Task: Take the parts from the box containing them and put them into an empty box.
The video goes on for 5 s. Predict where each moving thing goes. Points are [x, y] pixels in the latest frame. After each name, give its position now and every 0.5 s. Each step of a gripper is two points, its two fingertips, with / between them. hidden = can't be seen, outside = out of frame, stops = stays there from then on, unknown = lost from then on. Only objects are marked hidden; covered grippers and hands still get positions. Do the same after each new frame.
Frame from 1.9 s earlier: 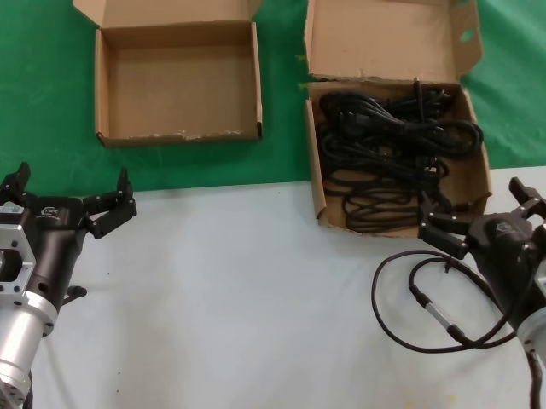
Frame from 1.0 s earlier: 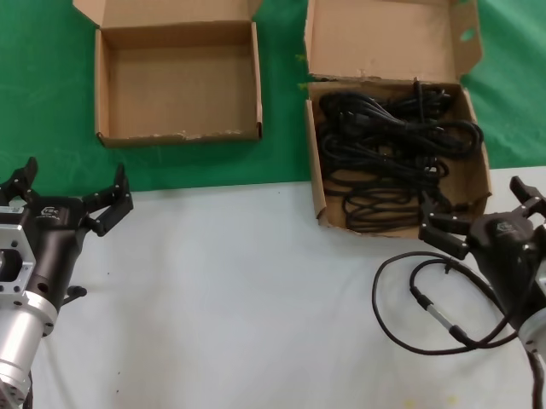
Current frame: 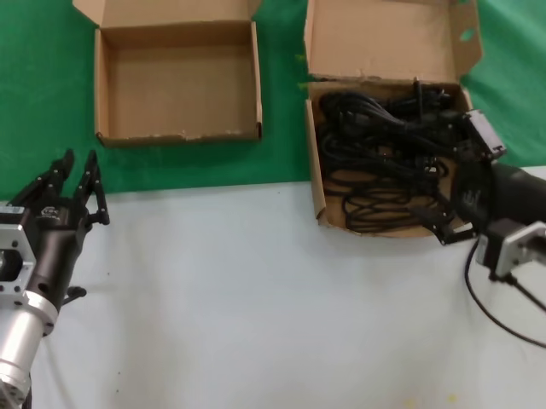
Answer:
bundled black power cord: [404, 126] [404, 126] [404, 126] [404, 126] [405, 128] [402, 115] [400, 103] [401, 101] stops
robot's right gripper: [415, 206]/[425, 120] [418, 180]/[415, 100] [409, 161]/[406, 100] [400, 148]/[399, 118] [398, 142]/[397, 129] [404, 106]/[404, 99] [377, 69]/[377, 62] [393, 98]/[393, 88] [407, 118]/[408, 86] [402, 115]/[405, 80] [395, 117]/[397, 98]

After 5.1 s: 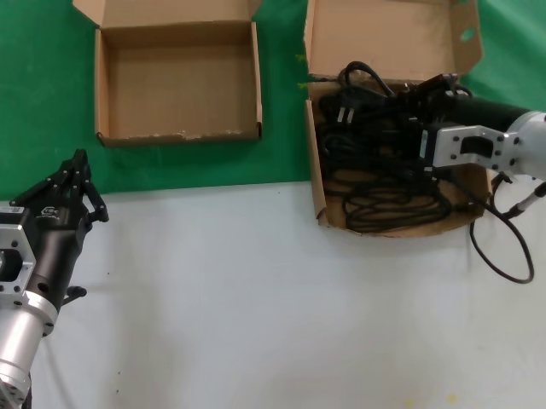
bundled black power cord: [404, 97] [391, 44] [292, 2] [205, 22] [211, 78] stops
robot's left gripper: [78, 152]/[84, 152] [78, 152]/[84, 152] [78, 152]/[84, 152] [78, 152]/[84, 152] [78, 152]/[84, 152] [78, 152]/[84, 152] [78, 152]/[84, 152] [72, 153]/[89, 154] [60, 156]/[98, 157] [38, 163]/[113, 166] [26, 169]/[119, 172]
robot's right gripper: [394, 115]/[396, 98] [387, 70]/[388, 57] outside [200, 36]/[199, 23] [193, 63]/[192, 39] [237, 21]/outside [266, 34]/outside [288, 67]/outside [320, 99]/[401, 31] [352, 129]/[438, 80] [385, 160]/[473, 127]

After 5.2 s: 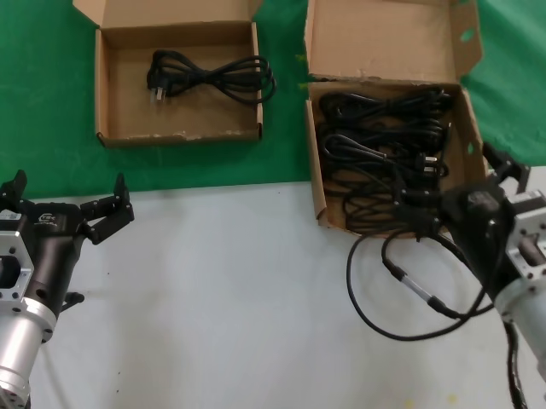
robot's right gripper: [398, 172]/[486, 146] [423, 194]/[511, 180] stops

